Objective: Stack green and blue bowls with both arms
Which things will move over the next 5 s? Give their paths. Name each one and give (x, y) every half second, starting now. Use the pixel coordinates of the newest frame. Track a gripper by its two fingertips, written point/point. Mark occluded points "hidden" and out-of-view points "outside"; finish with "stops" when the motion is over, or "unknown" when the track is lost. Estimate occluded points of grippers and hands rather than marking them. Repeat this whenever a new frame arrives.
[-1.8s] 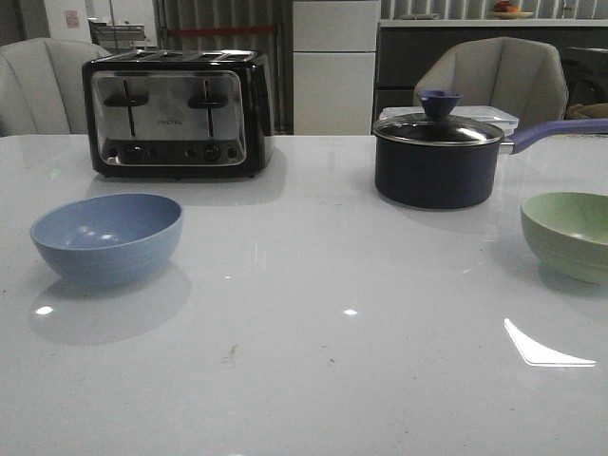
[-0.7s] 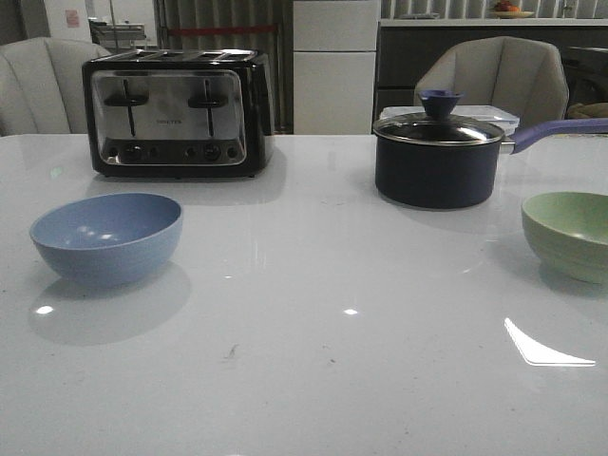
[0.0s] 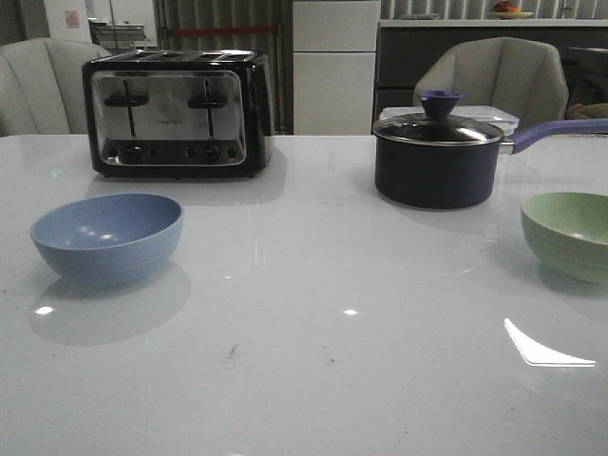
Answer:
green bowl: (587, 237) (587, 237) (587, 237) (587, 237) (586, 236) (584, 233) (545, 172) (399, 229) (357, 271) (350, 300) (350, 300)
robot's right gripper: outside outside outside outside outside outside outside (427, 214)/(446, 213) (395, 292)/(416, 289) (369, 191)/(415, 185) (482, 147)/(532, 134)

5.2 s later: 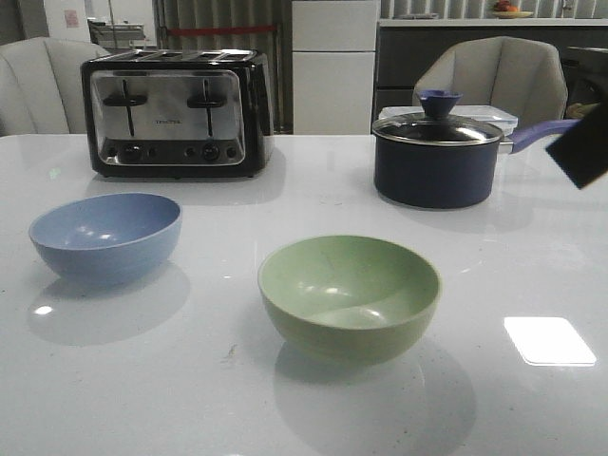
blue bowl: (107, 239) (107, 239) (107, 239) (107, 239) (106, 240) (138, 169) (266, 160) (342, 239) (351, 277) stops
robot's left gripper: outside outside outside (25, 235)/(74, 237) (56, 240)/(70, 241) (53, 145)/(67, 146) (210, 125)/(223, 126) (283, 215)/(296, 218) (279, 246)/(317, 256) (224, 107)/(271, 113) outside/(29, 57)
robot's right gripper: (563, 176)/outside outside outside outside outside outside outside outside outside outside outside

